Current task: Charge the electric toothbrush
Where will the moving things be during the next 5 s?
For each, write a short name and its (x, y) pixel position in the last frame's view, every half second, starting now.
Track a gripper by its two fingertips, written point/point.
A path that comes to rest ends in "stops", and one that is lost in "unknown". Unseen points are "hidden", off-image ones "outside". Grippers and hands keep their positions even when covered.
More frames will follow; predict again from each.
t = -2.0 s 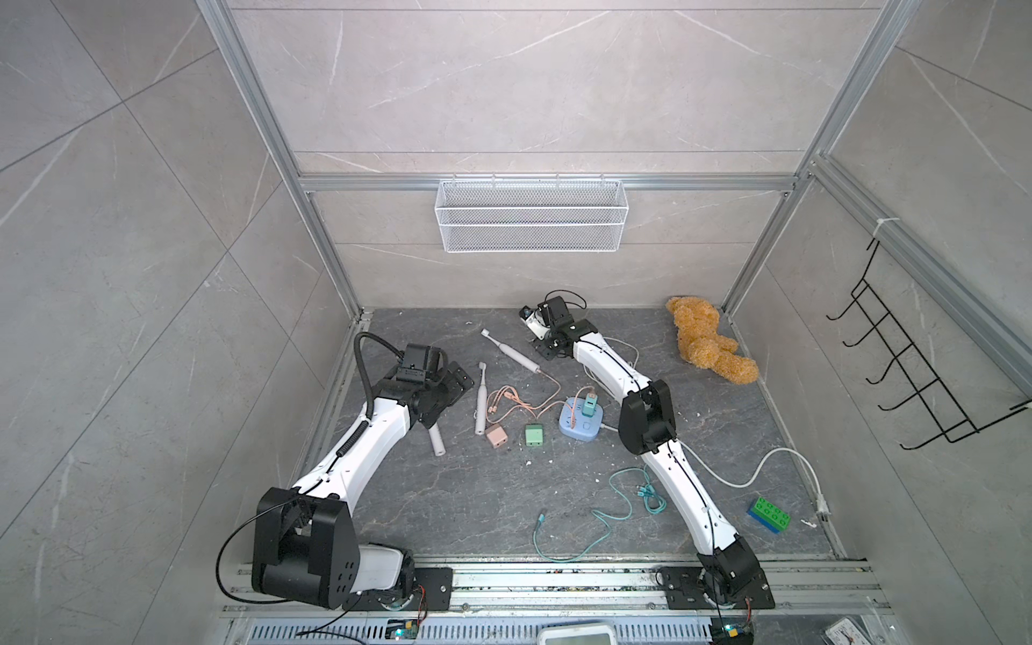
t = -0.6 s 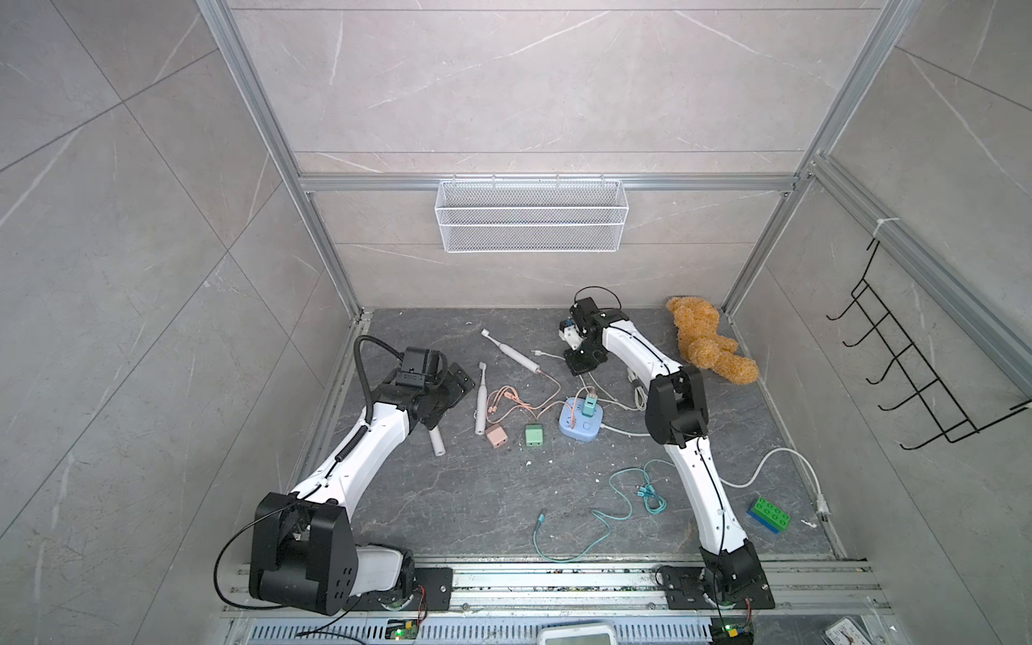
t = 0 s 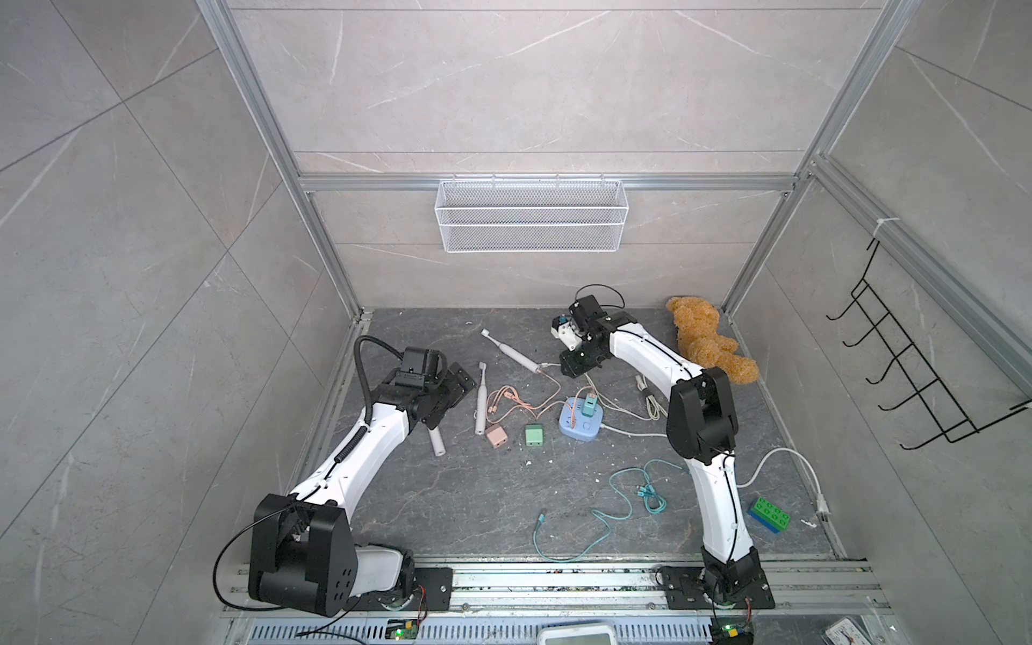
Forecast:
robot's left gripper: (445, 408)/(472, 379) (445, 408)/(471, 380) (444, 408)/(471, 379) (444, 408)/(471, 379) (445, 407)/(471, 379) (439, 412)/(463, 382) (450, 424)/(474, 397) (472, 451)/(500, 427) (475, 451)/(501, 427) (482, 445)/(507, 423) (484, 448)/(505, 430)
robot's right gripper: (563, 372)/(574, 366) (541, 367)/(549, 358) (544, 371)/(550, 364) (548, 372)/(550, 370) (550, 354)/(551, 353) (556, 359)/(557, 359) (550, 407)/(551, 405) (560, 454)/(561, 453) (557, 473)/(557, 472) (552, 480)/(553, 478) (543, 490)/(544, 489)

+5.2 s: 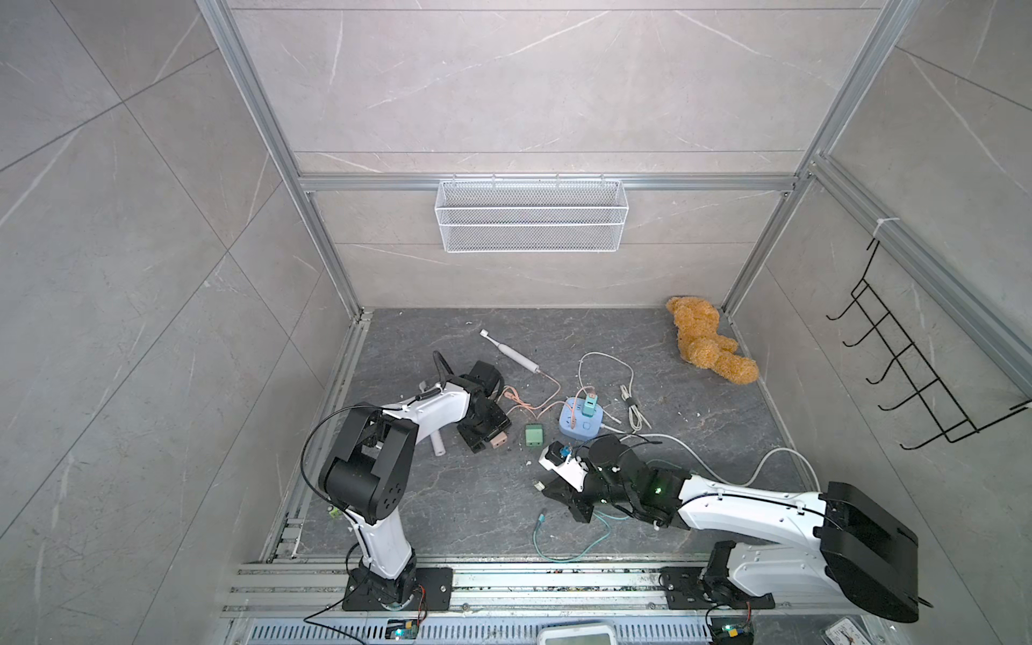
pink charger plug: (497, 437) (495, 438) (490, 442) (488, 443) (486, 443) (487, 435) (498, 429) (513, 419) (524, 412) stops
robot's left gripper: (485, 446)/(505, 431) (487, 445)/(503, 432) (481, 452)/(500, 440) (478, 441)/(499, 430) (475, 446)/(495, 438) (479, 442)/(495, 436) (494, 429)/(507, 419) (509, 413)/(515, 405) (525, 407)/(528, 403) (530, 413)/(531, 410) (530, 414)/(531, 410)
robot's right gripper: (544, 493)/(544, 491) (542, 497)/(543, 495) (537, 492)/(538, 490) (536, 495)/(537, 493) (535, 495)/(536, 494) (533, 494)/(533, 492) (527, 485)/(528, 484) (531, 455)/(531, 455) (538, 454)/(537, 453) (542, 448)/(542, 448) (540, 444)/(540, 443)

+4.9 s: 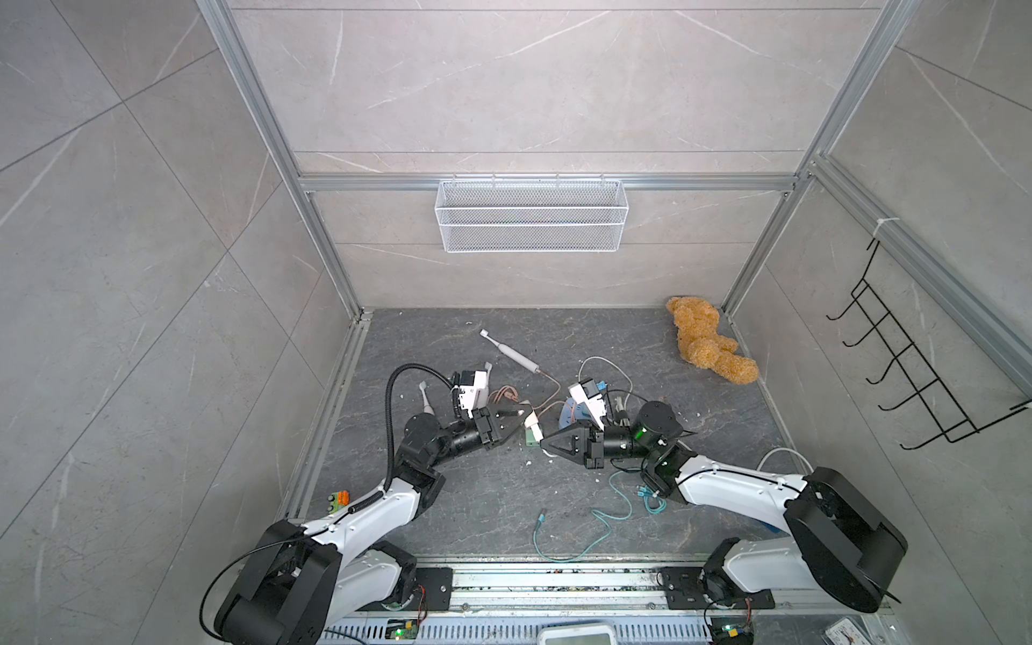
pink charger plug: (529, 418) (529, 418) (530, 417) (533, 416) (536, 416) (538, 414) (536, 412) (531, 411) (531, 410) (534, 410) (552, 402)
robot's right gripper: (541, 444)/(540, 443) (540, 444)/(539, 443) (540, 442)/(539, 442) (543, 439)/(543, 438) (545, 436)/(545, 436) (560, 423)/(563, 419) (548, 439)/(568, 417) (530, 427)/(549, 414) (528, 418)/(543, 407) (528, 415)/(536, 409) (551, 411)/(560, 406)

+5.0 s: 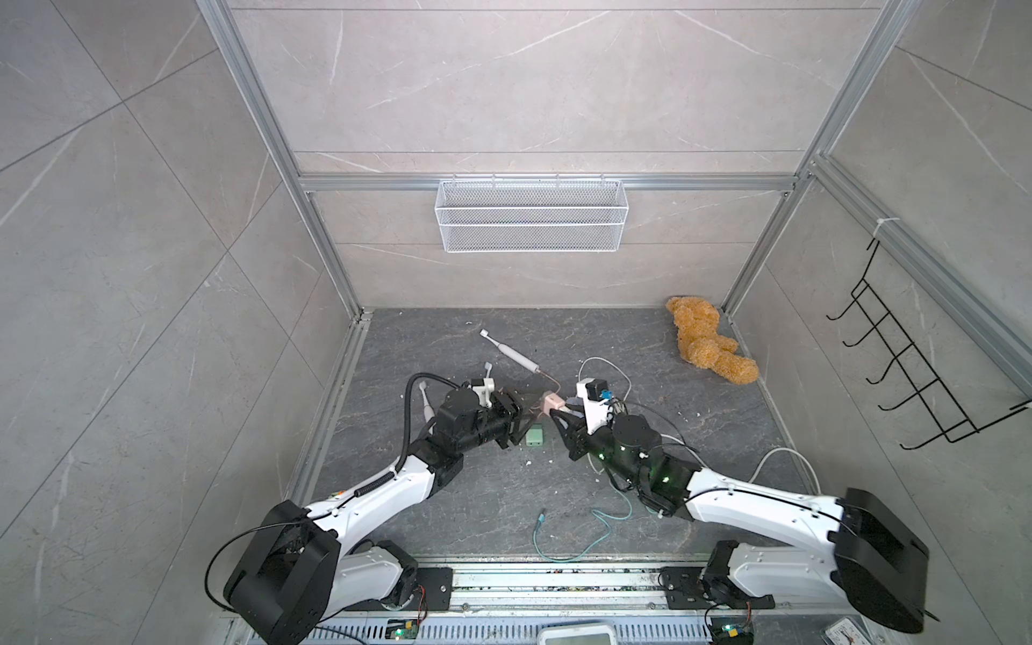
pink charger plug: (552, 402) (598, 414) (600, 414) hidden hidden hidden hidden hidden hidden hidden hidden
robot's left gripper: (535, 414)/(541, 392) (524, 415)/(540, 402) (532, 424)/(546, 416) (538, 418)/(549, 413) (539, 414)/(548, 411) (541, 406)/(552, 405) (545, 412)/(554, 413) (545, 411)/(546, 411) (535, 393)/(536, 393) stops
robot's right gripper: (551, 411)/(560, 406) (595, 421)/(606, 419) (589, 424)/(600, 424) (583, 417)/(594, 417) (581, 415)/(591, 415) (578, 414)/(589, 414) (578, 415)/(588, 414) (579, 415)/(589, 415) (577, 408)/(587, 408) stops

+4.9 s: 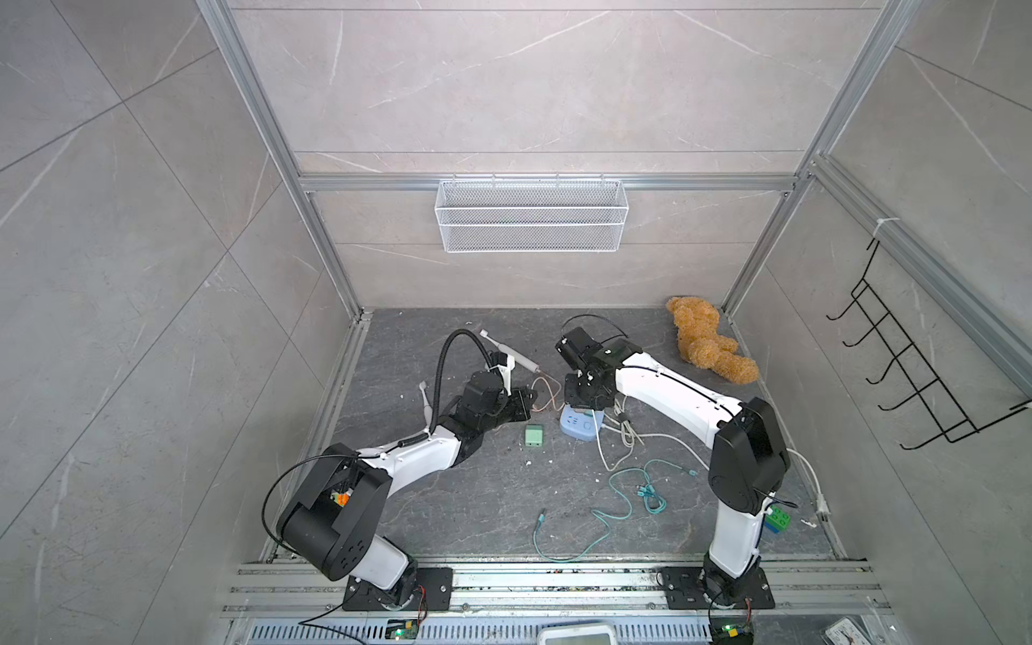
robot's left gripper: (536, 394)/(537, 393) (537, 393)/(537, 393) (537, 393)/(537, 393) (536, 395)/(537, 395) (537, 396)/(538, 396) (538, 397)/(539, 397) (540, 395)/(541, 395) (542, 397)/(543, 397) (533, 394)/(552, 390) (502, 391)/(534, 383) (490, 400)/(523, 389)
robot's right gripper: (577, 401)/(588, 402) (576, 403)/(587, 405) (580, 400)/(590, 403) (582, 397)/(593, 400) (583, 397)/(593, 401) (583, 398)/(593, 401) (570, 403)/(592, 409) (586, 402)/(611, 409) (616, 381)/(640, 390) (590, 352)/(608, 362) (585, 376)/(594, 380)

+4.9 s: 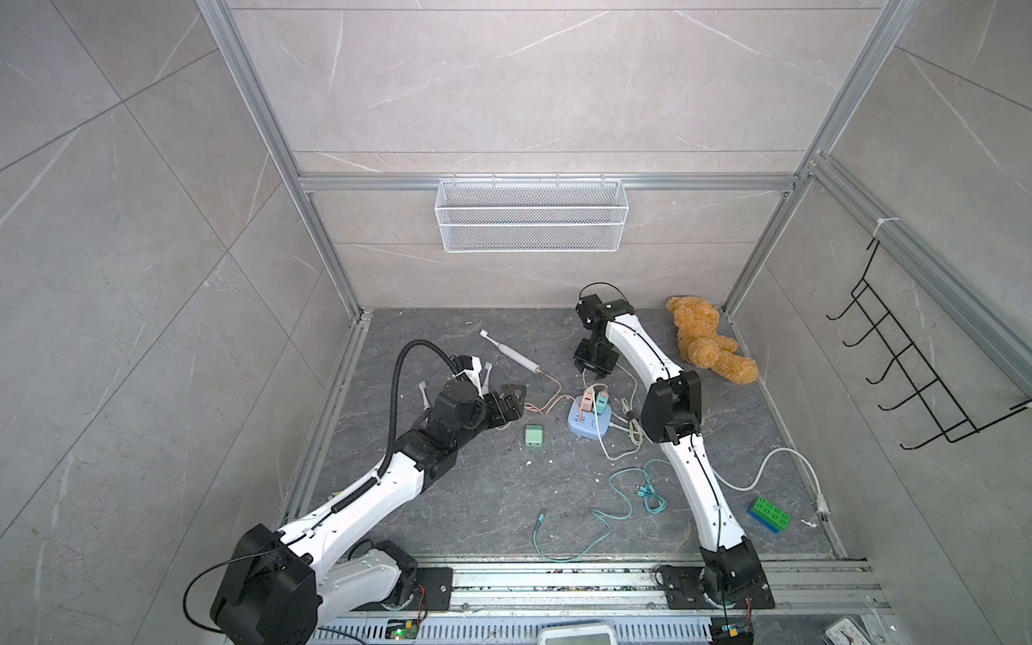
white charging cable: (619, 418) (619, 418) (619, 418) (619, 418) (619, 418) (619, 418) (619, 418) (620, 418) (624, 407) (632, 381) (593, 409)
robot's right gripper: (583, 372)/(597, 378) (587, 376)/(588, 377) (601, 367)/(614, 374) (591, 357)/(610, 370) (593, 359)/(605, 367) (599, 370)/(601, 371) (602, 361)/(602, 361) (625, 378)/(646, 392) (632, 390)/(633, 391) (638, 337)/(639, 338) (604, 362)/(605, 362)

